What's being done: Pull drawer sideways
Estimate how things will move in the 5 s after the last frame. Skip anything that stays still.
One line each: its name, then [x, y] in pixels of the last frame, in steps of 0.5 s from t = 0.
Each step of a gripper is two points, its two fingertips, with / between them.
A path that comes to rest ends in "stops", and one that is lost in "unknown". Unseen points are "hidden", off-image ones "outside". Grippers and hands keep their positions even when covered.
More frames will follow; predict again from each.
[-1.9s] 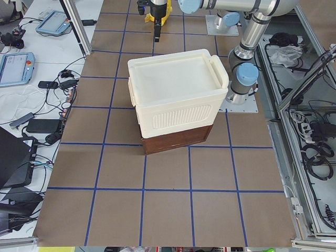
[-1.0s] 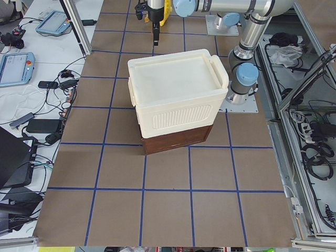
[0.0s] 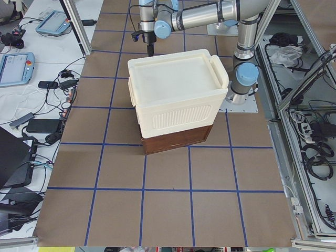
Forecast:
black robot gripper: [151, 65]/[151, 60] [153, 70]/[153, 66] [154, 76]/[154, 71] [155, 82]/[155, 78] [156, 86]/[156, 82] [156, 87]/[156, 82] [156, 87]/[156, 83] [155, 89]/[155, 85] stops

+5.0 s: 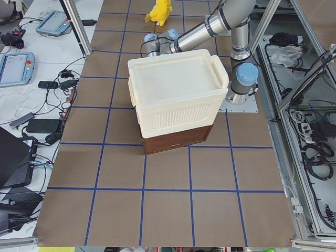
black robot gripper: [155, 89]/[155, 86] [155, 89]/[155, 87] [155, 89]/[155, 87] [155, 88]/[155, 87] [155, 88]/[155, 86] [155, 86]/[155, 84] [154, 84]/[154, 82] [154, 82]/[154, 80] [154, 79]/[154, 78] [153, 78]/[153, 76] [153, 76]/[153, 74]

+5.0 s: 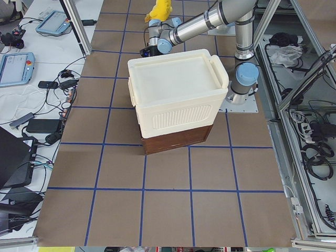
black robot gripper: [153, 76]/[153, 75] [152, 75]/[152, 73] [152, 74]/[152, 72] [152, 75]/[152, 72] [152, 75]/[152, 72] [152, 76]/[152, 72] [152, 66]/[152, 62] [152, 53]/[152, 48] [153, 42]/[153, 38] [154, 41]/[154, 37] [155, 41]/[155, 36]

